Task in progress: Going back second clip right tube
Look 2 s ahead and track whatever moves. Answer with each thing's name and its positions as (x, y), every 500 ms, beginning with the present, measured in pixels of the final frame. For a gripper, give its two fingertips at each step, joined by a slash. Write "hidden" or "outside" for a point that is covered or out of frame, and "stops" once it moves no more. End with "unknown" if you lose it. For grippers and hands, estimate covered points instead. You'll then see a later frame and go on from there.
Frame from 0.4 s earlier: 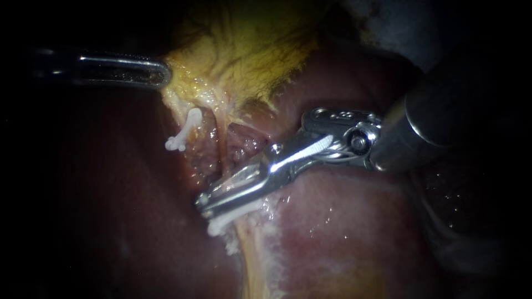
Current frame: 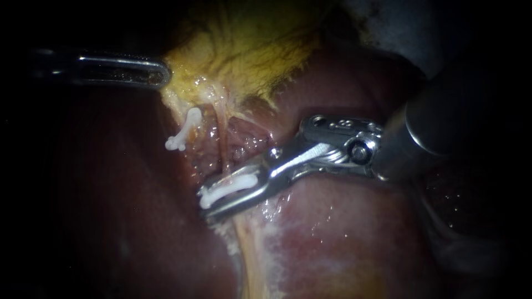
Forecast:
white surgical clip: (229, 190) (234, 185) (235, 185) (244, 187) (257, 189)
white surgical clip: (184, 130) (182, 130) (184, 130) (199, 135) (220, 142)
white surgical clip: (234, 211) (237, 207) (237, 207) (245, 208) (256, 211)
yellow-green gallbladder: (244, 48) (244, 48) (244, 48) (252, 49) (265, 50)
thin pale tissue tube: (232, 189) (238, 189) (239, 189) (247, 191) (259, 193)
left gripper: (170, 72)/(169, 79) (170, 71)/(168, 78) (172, 72)/(170, 79) (189, 78)/(187, 85) (213, 86)/(210, 93)
right gripper: (200, 192)/(205, 218) (241, 158)/(240, 211) (297, 145)/(296, 201) (332, 138)/(332, 197) (335, 140)/(334, 199)

